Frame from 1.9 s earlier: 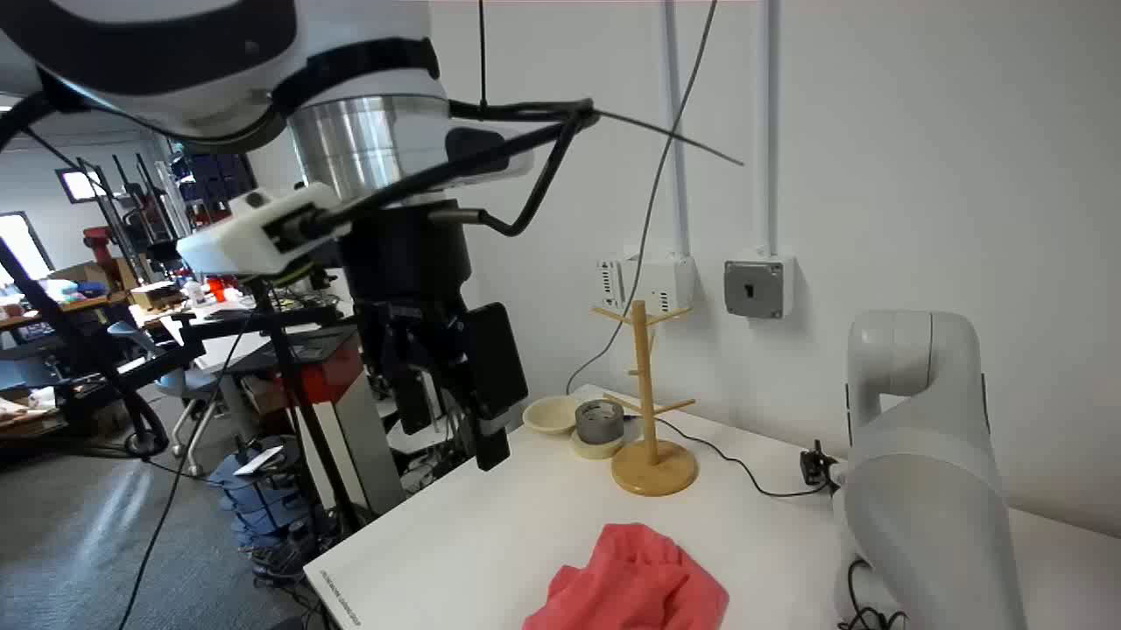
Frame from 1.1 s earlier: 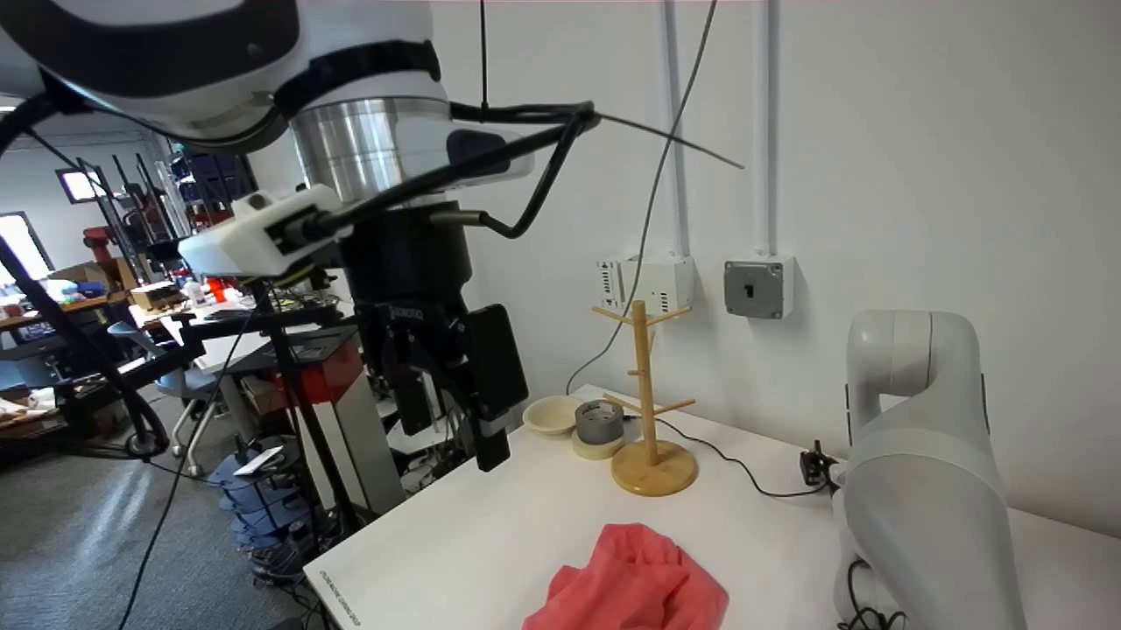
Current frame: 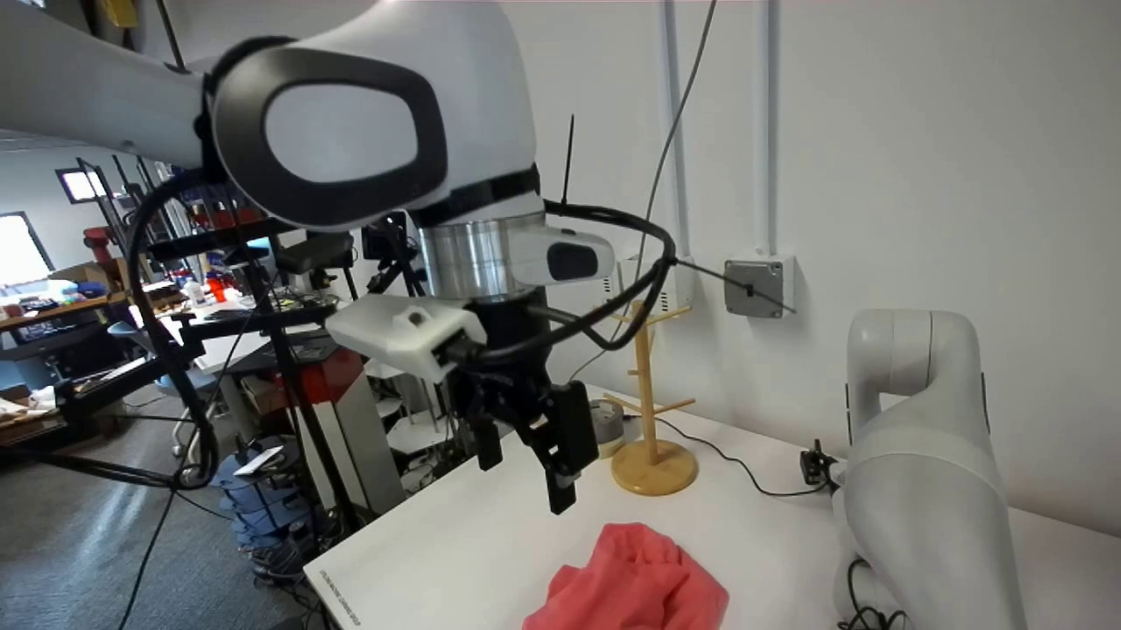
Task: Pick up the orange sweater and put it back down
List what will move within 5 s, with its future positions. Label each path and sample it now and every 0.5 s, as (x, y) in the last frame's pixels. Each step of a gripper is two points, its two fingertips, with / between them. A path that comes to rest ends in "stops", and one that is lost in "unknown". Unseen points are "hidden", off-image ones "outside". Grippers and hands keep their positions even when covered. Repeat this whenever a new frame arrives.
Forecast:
gripper: (564, 507)/(496, 469) (568, 537)/(525, 484) (555, 577)/(536, 511) (550, 624)/(545, 549) (550, 625)/(545, 550) outside/(537, 587) outside outside outside outside outside

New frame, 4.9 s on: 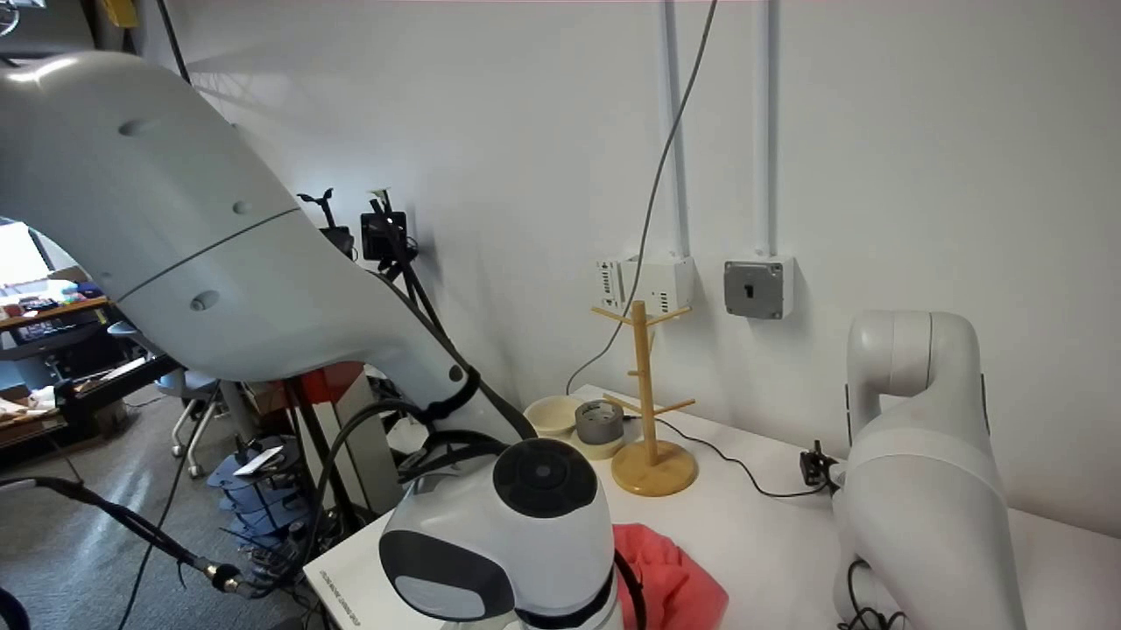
orange sweater: (625, 588) (625, 588) (625, 588) (622, 586) (611, 584) (590, 576) (535, 577) (516, 579) stops
gripper: outside outside outside (572, 628)/(572, 625) (573, 568)/(572, 566) (520, 518)/(519, 517) (419, 522)/(418, 521) (396, 567)/(379, 546) (452, 592)/(422, 551) (471, 592)/(440, 550) (478, 584)/(446, 543)

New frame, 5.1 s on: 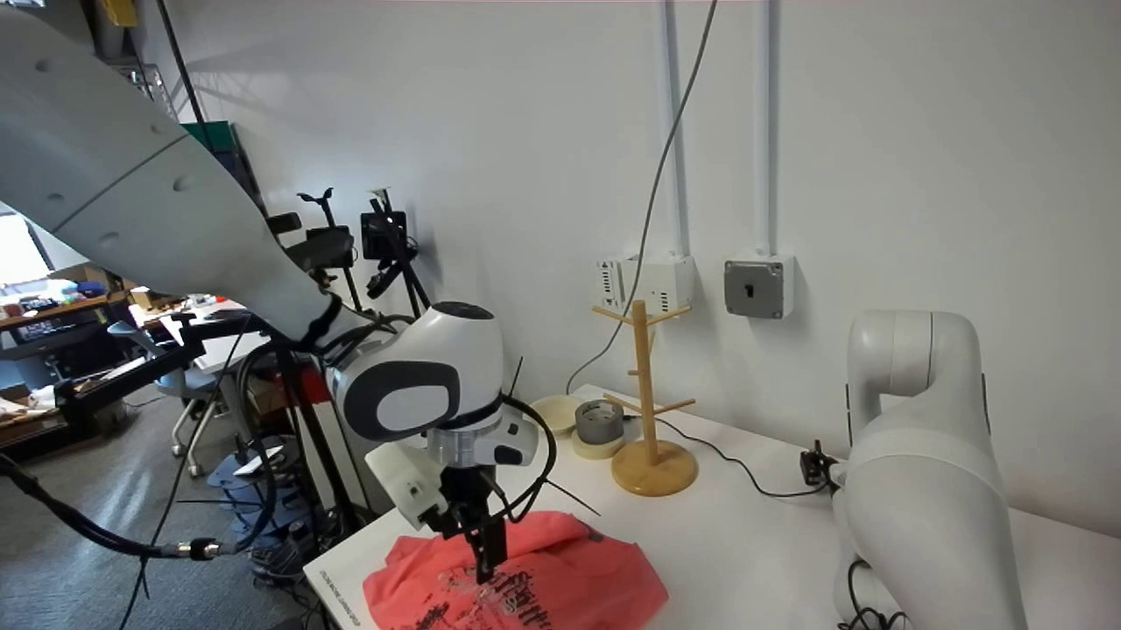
gripper: (484, 579)/(452, 539) (534, 538)/(500, 505) (553, 532)/(520, 501) (565, 533)/(533, 504) (571, 542)/(546, 519) (564, 533)/(557, 526) (552, 508)/(550, 507) (535, 502)/(527, 496) (537, 505)/(511, 486) (524, 509)/(493, 487) (524, 522)/(491, 499)

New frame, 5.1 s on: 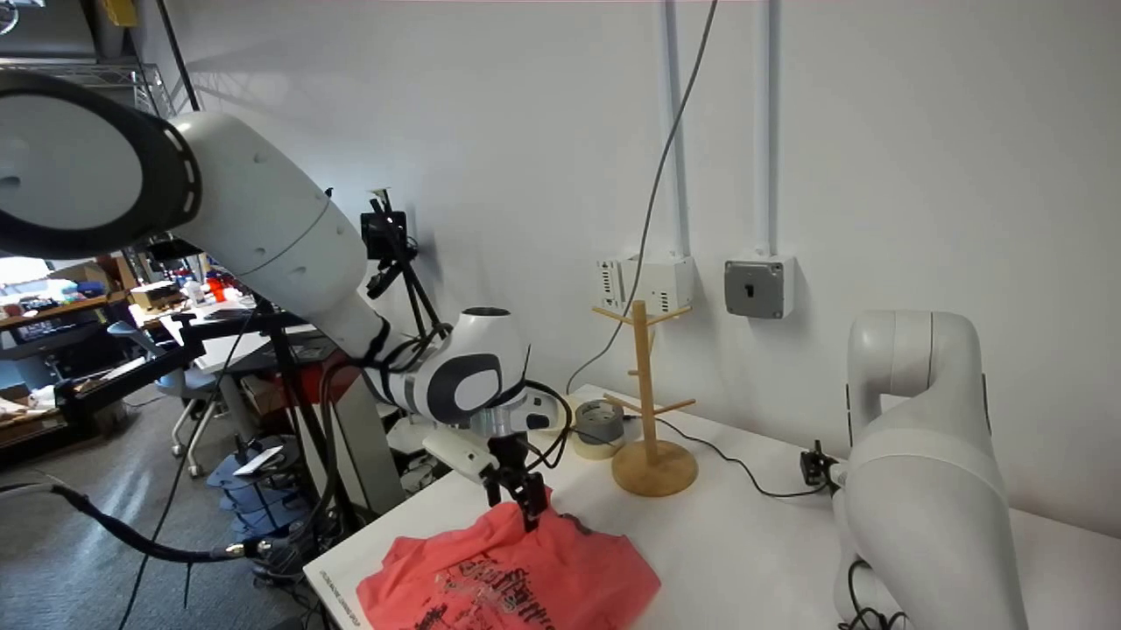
orange sweater: (508, 576) (508, 576) (508, 576) (508, 576) (508, 576) (508, 574) (510, 572) (506, 569) (503, 558) (497, 524) (496, 476)
gripper: (531, 528)/(497, 505) (572, 532)/(534, 511) (580, 530)/(542, 510) (584, 540)/(547, 519) (587, 550)/(550, 529) (585, 545)/(563, 532) (575, 533)/(574, 532) (554, 505)/(553, 504) (527, 456)/(526, 455) (501, 393)/(501, 393) (472, 320)/(471, 320)

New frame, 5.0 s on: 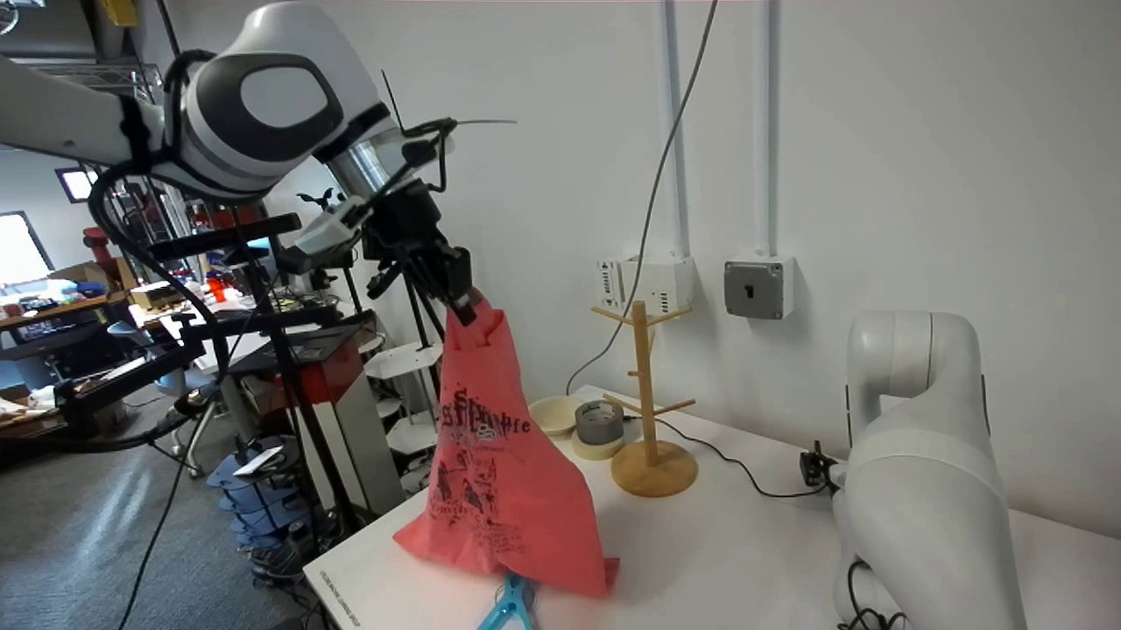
orange sweater: (496, 476) (493, 450) (490, 425) (486, 403) (474, 432) (462, 462) (466, 490) (512, 515) (558, 541) (590, 565) (599, 574)
gripper: (472, 320)/(471, 320) (473, 237)/(473, 238) (476, 196)/(475, 197) (445, 206)/(445, 206) (403, 211)/(403, 211) (395, 259)/(395, 260) (440, 332)/(440, 332) (563, 403)/(562, 403) (642, 412)/(641, 412) (669, 402)/(664, 400) (672, 410)/(650, 398)

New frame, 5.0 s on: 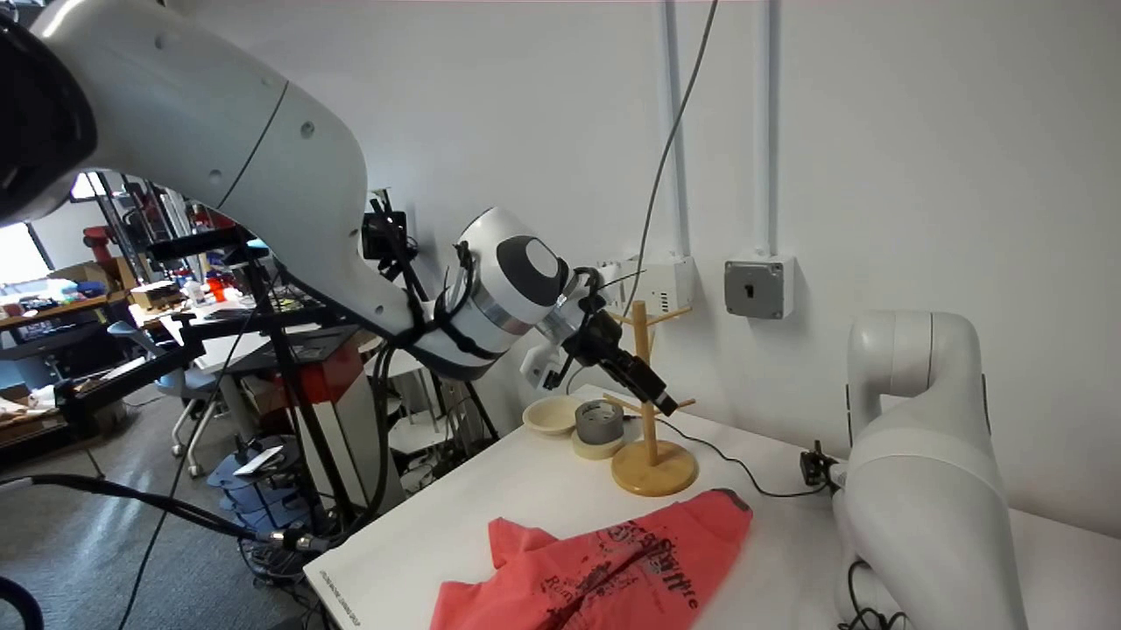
gripper: (672, 410)/(650, 398) (641, 439)/(615, 421) (557, 533)/(537, 500) (518, 532)/(500, 496) (512, 518)/(501, 481) (527, 528)/(523, 485) (523, 541)/(522, 498) (522, 552)/(521, 513) (516, 542)/(516, 528) (491, 555)/(491, 554) (494, 600)/(494, 598)

